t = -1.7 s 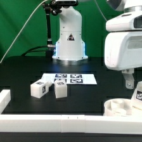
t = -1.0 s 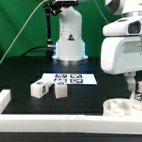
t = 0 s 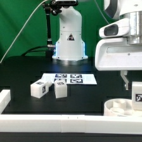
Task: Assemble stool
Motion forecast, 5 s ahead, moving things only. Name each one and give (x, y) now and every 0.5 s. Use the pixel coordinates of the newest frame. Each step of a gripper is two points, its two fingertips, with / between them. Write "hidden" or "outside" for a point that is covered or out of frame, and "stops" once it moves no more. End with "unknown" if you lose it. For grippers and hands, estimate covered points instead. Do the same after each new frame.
white stool leg: (138, 97) (136, 96) (134, 96) (133, 95) (131, 95) stops
round white stool seat: (125, 111) (125, 111) (124, 111) (124, 110) (124, 109) stops
gripper: (133, 89)/outside (133, 89)/outside (135, 88)/outside (138, 89)/(140, 90) (137, 88)/(133, 90) (139, 88)/(131, 90) outside/(136, 79) outside/(140, 75) (135, 73)/outside (130, 74)/outside (123, 74)/outside

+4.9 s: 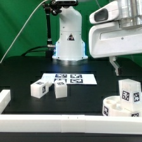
white stool leg: (130, 95) (130, 95) (130, 95) (130, 95) (131, 95) (132, 95) (135, 96) (136, 96) (136, 96) (137, 97) (139, 97)
gripper: (123, 74)/outside (123, 76)/outside (126, 79)/outside (124, 86)/outside (128, 87)/(141, 84) (129, 86)/(141, 84) (129, 86)/outside (131, 85)/outside (132, 85)/outside (134, 85)/(139, 87) outside/(141, 87)

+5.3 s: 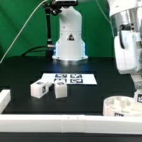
gripper: outside/(141, 87) outside/(139, 89) (120, 77)/(124, 80) (119, 78)/(124, 81) (89, 80)/(97, 83) (81, 82)/(93, 84) (80, 84)/(105, 86) (74, 88)/(100, 88) (50, 90)/(75, 90) (54, 89)/(78, 88) (54, 84)/(77, 83)

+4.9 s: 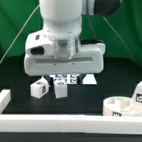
white stool leg: (61, 88) (61, 88) (61, 88) (61, 88) (61, 88) (61, 88) (64, 86) (76, 77) (83, 73) (84, 72) (83, 75)
gripper: (53, 84)/(76, 83) (54, 87)/(77, 85) (52, 86)/(73, 85) (53, 89)/(74, 86) (53, 92)/(75, 89) (54, 93)/(73, 91) (57, 92)/(68, 91) (71, 79)/(83, 79) (74, 81)/(86, 81) (78, 78)/(91, 78) (77, 81)/(91, 81)

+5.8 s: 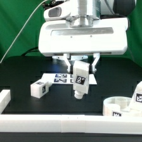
white stool leg: (81, 79) (88, 75) (102, 75) (106, 77) (109, 79) (111, 81) (115, 83) (115, 87) (113, 89) (112, 91) (111, 92)
gripper: (74, 73)/(88, 73) (86, 66)/(101, 65) (94, 67)/(109, 66) (99, 65)/(115, 62) (98, 70)/(113, 67) (103, 75)/(118, 72) (108, 77)/(122, 74) (107, 81)/(121, 78) (103, 86)/(118, 83) (103, 87)/(118, 85) (103, 88)/(118, 86)

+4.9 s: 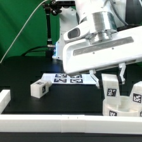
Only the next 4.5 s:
gripper: (103, 88)/(118, 85) (96, 85)/(124, 80) (92, 74)/(121, 68) (91, 75)/(120, 69) (100, 73)/(128, 66) (103, 72)/(127, 65) (106, 72)/(123, 65) (117, 76)/(122, 70) (115, 82)/(119, 76) (112, 85)/(116, 78)

